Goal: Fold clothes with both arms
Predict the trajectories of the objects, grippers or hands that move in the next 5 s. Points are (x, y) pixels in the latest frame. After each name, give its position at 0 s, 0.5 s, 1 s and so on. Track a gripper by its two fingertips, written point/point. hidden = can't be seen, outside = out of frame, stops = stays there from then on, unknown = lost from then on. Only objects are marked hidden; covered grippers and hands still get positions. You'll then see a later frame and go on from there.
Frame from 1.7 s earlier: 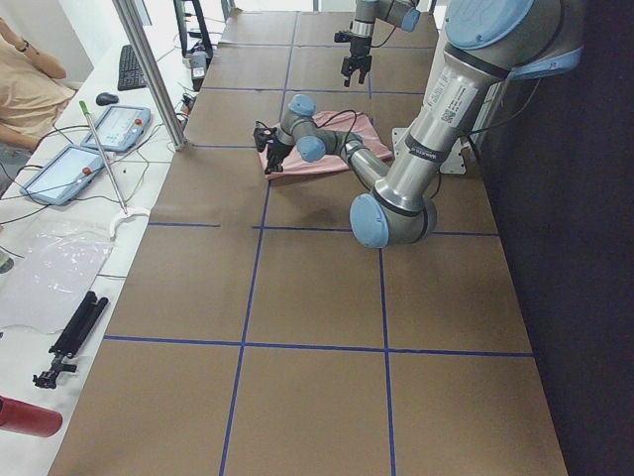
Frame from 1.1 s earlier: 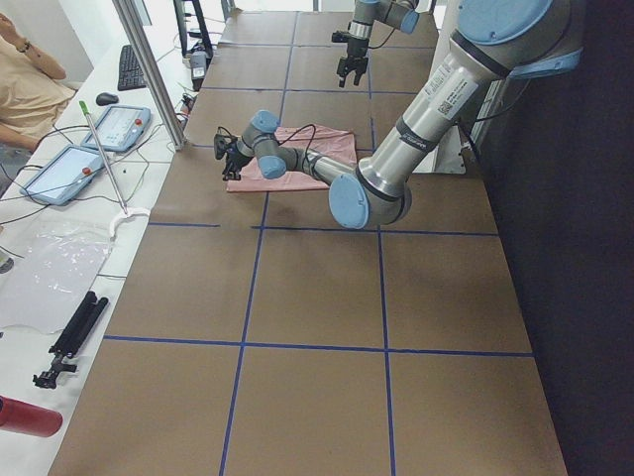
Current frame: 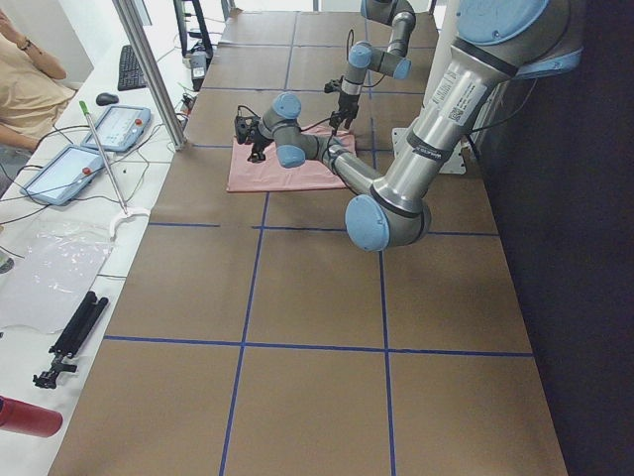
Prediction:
robot's left gripper: (250, 161)/(248, 146) (252, 162)/(250, 147) (254, 162)/(251, 147) (255, 162)/(252, 148) (260, 164)/(257, 149) (310, 159)/(304, 144) (350, 174)/(341, 159) (363, 183)/(353, 170) (366, 184)/(356, 173) (368, 184)/(360, 174) (366, 183)/(362, 177)
robot's right gripper: (335, 135)/(346, 129) (339, 138)/(349, 132) (339, 137)/(349, 132) (343, 135)/(344, 135) (342, 134)/(343, 133) (344, 129)/(345, 129) stops

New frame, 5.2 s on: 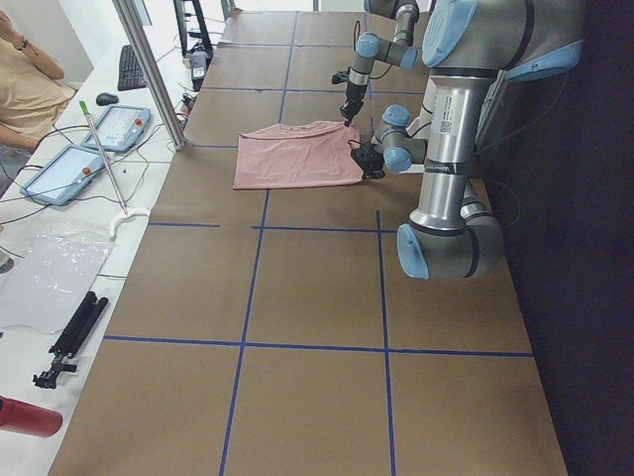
pink shirt: (299, 157) (308, 152) (311, 149) (311, 149) (311, 148) (307, 147) (304, 146) stops
robot's left gripper: (364, 179)/(364, 179) (366, 166)/(366, 165) (381, 150)/(381, 150) (358, 129)/(358, 129) (321, 131)/(321, 131) (297, 143)/(297, 142) (278, 161)/(277, 159) (261, 185)/(256, 168) (258, 185)/(257, 163) (245, 236)/(256, 213) (246, 297)/(265, 269)
robot's right gripper: (347, 126)/(348, 126) (352, 124)/(353, 123) (375, 105)/(376, 104) (352, 98)/(353, 97) (323, 100)/(324, 99) (299, 107)/(300, 107) (279, 116)/(281, 115) (252, 114)/(264, 109) (256, 89)/(268, 84) (275, 49)/(279, 42) (291, 20)/(291, 13)

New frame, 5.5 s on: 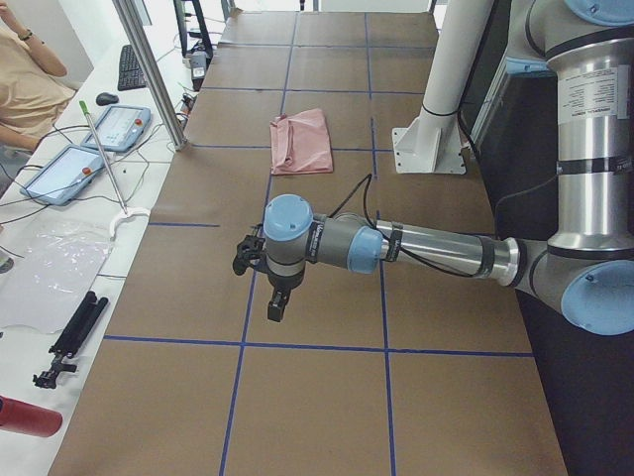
robot's left gripper: (277, 315)/(289, 283) (308, 334)/(317, 300) (313, 345)/(321, 311) (296, 333)/(306, 300) (290, 327)/(301, 294) stops
robot's right gripper: (303, 13)/(302, 6) (308, 16)/(305, 9) (314, 19)/(311, 12) (316, 19)/(313, 12) (315, 21)/(313, 15) stops

